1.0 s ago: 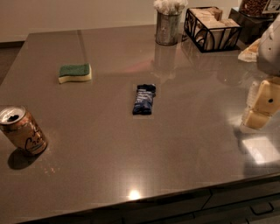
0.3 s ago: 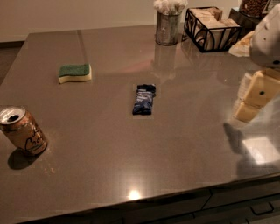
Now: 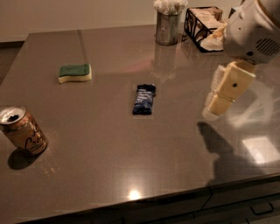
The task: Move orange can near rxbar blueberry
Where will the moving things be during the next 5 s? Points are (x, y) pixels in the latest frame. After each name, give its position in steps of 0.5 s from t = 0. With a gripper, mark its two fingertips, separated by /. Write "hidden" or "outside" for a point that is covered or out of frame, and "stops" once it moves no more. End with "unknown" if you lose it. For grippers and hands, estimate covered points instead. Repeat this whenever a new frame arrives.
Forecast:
orange soda can: (23, 131) (23, 131) (23, 131) (23, 131) (23, 131) (23, 131) (23, 131) (22, 131) (22, 131) (19, 132) (29, 122)
robot gripper with yellow fingers: (209, 119)/(207, 105) (162, 120)/(160, 106) (119, 129)/(117, 113) (89, 136)/(87, 121) (43, 143)/(43, 129) (39, 148)/(38, 132) (29, 154)/(28, 139) (16, 157)/(18, 140) (4, 160)/(9, 142) (0, 152)/(6, 137) (10, 137)/(17, 122)

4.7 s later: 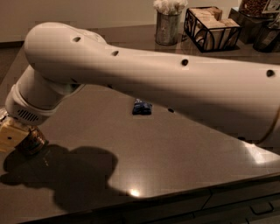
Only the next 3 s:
orange soda can: (19, 131) (34, 117) (55, 103) (76, 96) (90, 92) (99, 90) (108, 91)
robot gripper with yellow fingers: (0, 149)/(7, 134) (15, 131)/(23, 115) (35, 115)/(44, 99) (59, 106)/(67, 90) (74, 100)/(82, 84) (85, 97)/(92, 82) (94, 96)/(101, 82)

